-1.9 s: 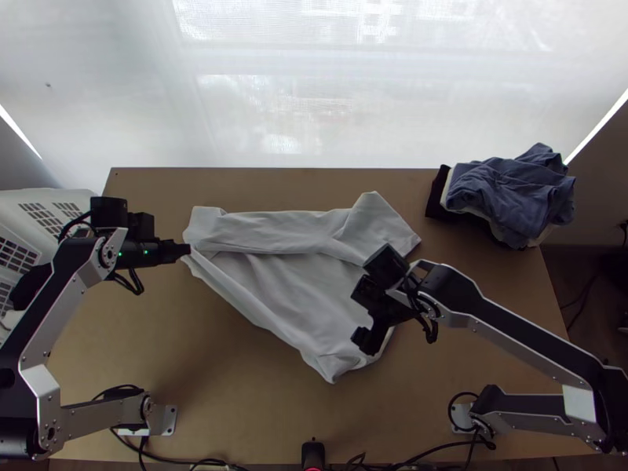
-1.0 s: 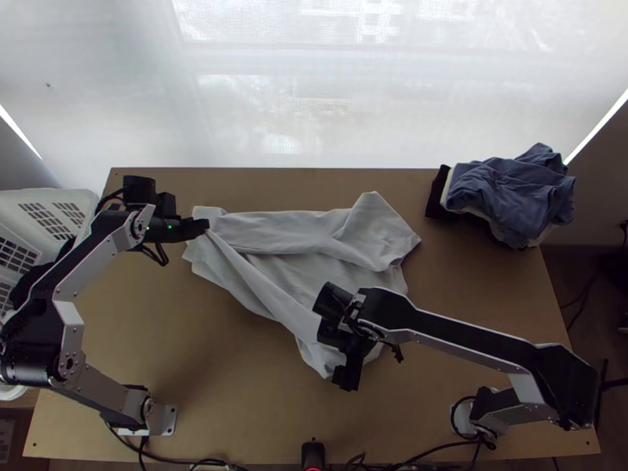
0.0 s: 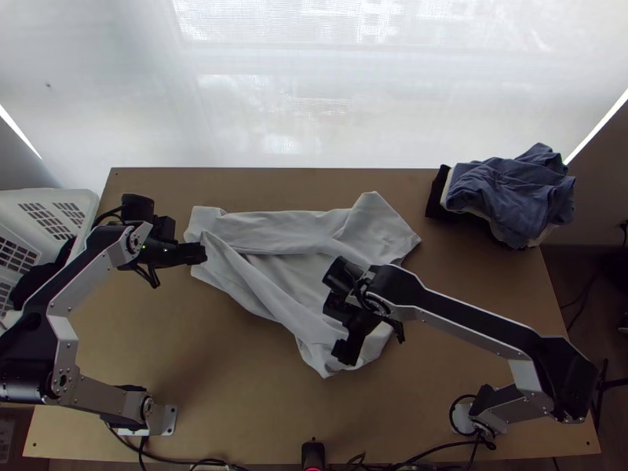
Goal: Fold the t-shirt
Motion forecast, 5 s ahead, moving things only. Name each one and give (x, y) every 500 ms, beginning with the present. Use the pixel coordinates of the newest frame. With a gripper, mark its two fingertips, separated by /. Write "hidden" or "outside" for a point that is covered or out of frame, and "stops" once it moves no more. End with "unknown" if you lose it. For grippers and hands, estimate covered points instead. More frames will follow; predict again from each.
robot's left gripper: (188, 261)/(207, 259) (190, 265)/(209, 263) (202, 267)/(204, 267) (194, 269)/(194, 269) (189, 272)/(189, 272) (187, 276)/(187, 276) (186, 278)/(186, 278) (185, 279)/(185, 279) (183, 279)/(183, 279) (183, 277)/(183, 277) (175, 278)/(175, 278)
robot's right gripper: (336, 358)/(350, 323) (339, 357)/(353, 323) (340, 357)/(355, 324) (332, 381)/(339, 342) (300, 393)/(304, 353) (288, 390)/(293, 352) (299, 357)/(308, 324) (303, 348)/(311, 323) (306, 341)/(306, 339) (322, 328)/(323, 326) (346, 328)/(346, 326)

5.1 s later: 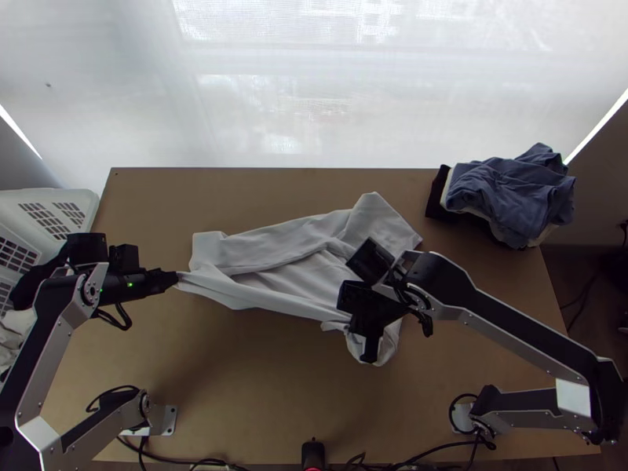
robot's left gripper: (174, 280)/(174, 280) (182, 287)/(182, 287) (192, 284)/(192, 284) stops
robot's right gripper: (351, 332)/(351, 330) (350, 320)/(351, 317) (354, 301)/(367, 275) (336, 306)/(348, 271) (332, 325)/(340, 291) (366, 328)/(373, 299) (378, 312)/(384, 293) (384, 301)/(395, 277) (368, 307)/(381, 279) (370, 304)/(371, 300) (380, 291)/(380, 291)

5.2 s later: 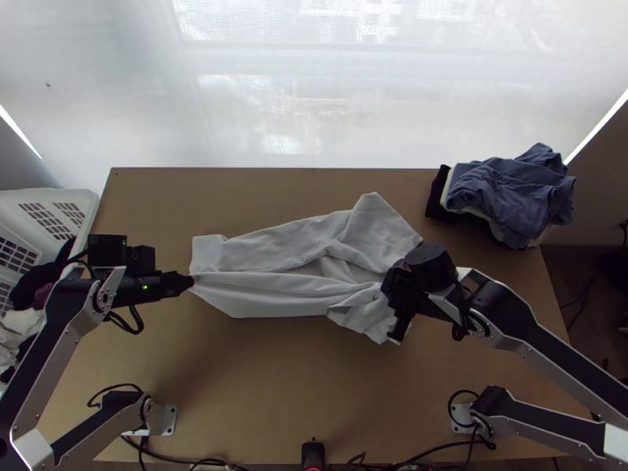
light grey t-shirt: (319, 269) (318, 272) (313, 266) (308, 260) (306, 256) (308, 253) stops
robot's left gripper: (193, 284)/(193, 284) (185, 297)/(185, 297) (170, 308)/(170, 308) (164, 268)/(164, 268) (173, 241)/(173, 241) (188, 231)/(188, 231) (194, 227)/(194, 227) (198, 230)/(198, 230) (180, 228)/(206, 228) (172, 253)/(200, 253) (184, 255)/(210, 254)
robot's right gripper: (381, 290)/(381, 290) (393, 295)/(393, 295) (412, 272)/(412, 272) (406, 238)/(406, 238) (399, 217)/(399, 217) (397, 204)/(397, 204) (394, 195)/(394, 195) (388, 199)/(388, 199) (373, 199)/(398, 174) (341, 222)/(364, 192) (328, 250)/(346, 221)

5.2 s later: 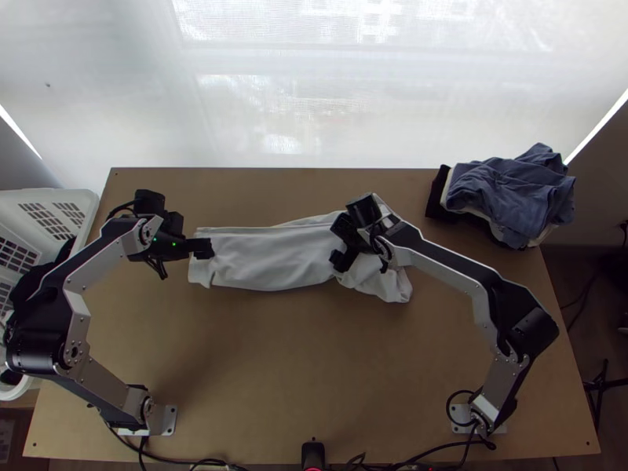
light grey t-shirt: (311, 251) (312, 251) (314, 250) (317, 247) (322, 244) (332, 243) (346, 244) (353, 248) stops
robot's left gripper: (188, 256)/(214, 255) (198, 261)/(222, 260) (219, 254)/(220, 254) (219, 225)/(221, 224) (242, 202)/(244, 201) (272, 197)/(273, 197) (320, 203)/(321, 204) (356, 217)/(358, 217) (379, 235)/(380, 235) (348, 206)/(370, 213) (272, 231)/(294, 235)
robot's right gripper: (330, 252)/(348, 224) (333, 257)/(350, 230) (332, 260)/(349, 233) (330, 265)/(346, 239) (325, 266)/(341, 238) (344, 229)/(367, 202) (392, 214)/(424, 188) (408, 219)/(441, 193) (412, 224)/(446, 198) (401, 234)/(431, 206) (337, 239)/(358, 211)

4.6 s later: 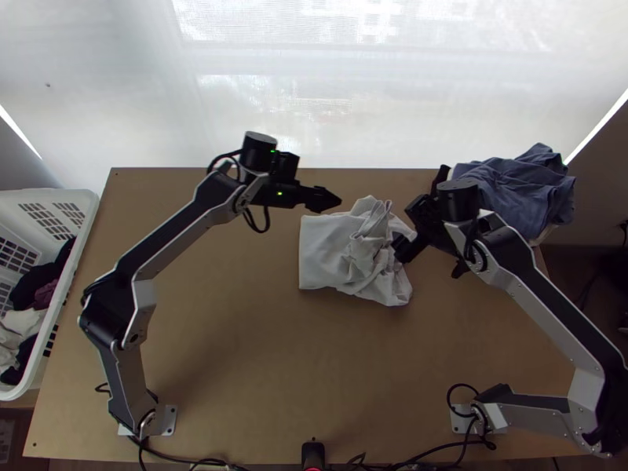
light grey t-shirt: (355, 252) (355, 252) (357, 253) (358, 253) (358, 253) (357, 252) (359, 250) (366, 238) (374, 227) (423, 199) (534, 148)
robot's left gripper: (326, 200)/(348, 206) (270, 235)/(292, 240) (286, 236)/(308, 243) (302, 233)/(324, 241) (313, 234)/(335, 242) (312, 236)/(334, 244) (309, 238)/(330, 245) (306, 239)/(328, 247) (259, 206)/(284, 213) (178, 211)/(206, 210) (149, 238)/(178, 234)
robot's right gripper: (391, 233)/(419, 206) (334, 245)/(354, 217) (373, 263)/(396, 239) (387, 257)/(413, 232) (356, 284)/(372, 250) (342, 299)/(352, 265) (345, 284)/(356, 254) (350, 265)/(351, 261) (356, 241)/(358, 237) (413, 173)/(417, 169) (546, 120)/(553, 118)

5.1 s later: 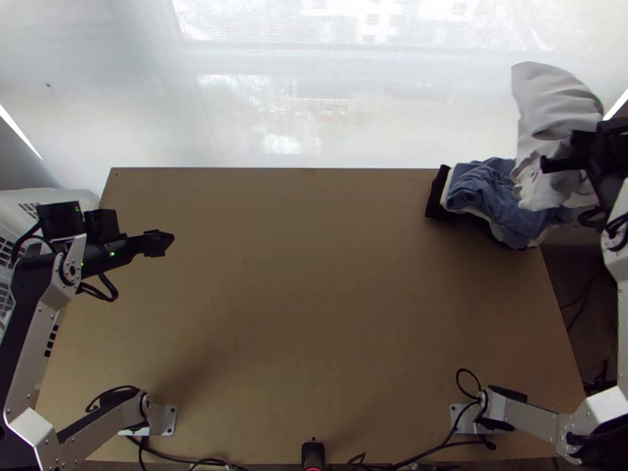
light grey t-shirt: (556, 137) (597, 142) (537, 162) (519, 173) (517, 178) (516, 184) stops
robot's left gripper: (146, 242)/(175, 238) (139, 255)/(168, 251) (124, 264)/(154, 258) (129, 263)/(158, 256) (133, 257)/(162, 251) (138, 259)/(166, 252) (139, 260)/(168, 254) (142, 267)/(171, 261) (147, 265)/(176, 260) (140, 241)/(172, 238) (113, 246)/(153, 248)
robot's right gripper: (578, 114)/(585, 112) outside (526, 138)/(531, 137) (500, 166)/(506, 165) (483, 199)/(519, 191) (487, 172)/(527, 160) (482, 152)/(521, 144) (468, 183)/(500, 180) (473, 196)/(504, 194) (503, 135)/(544, 133) (468, 192)/(513, 189)

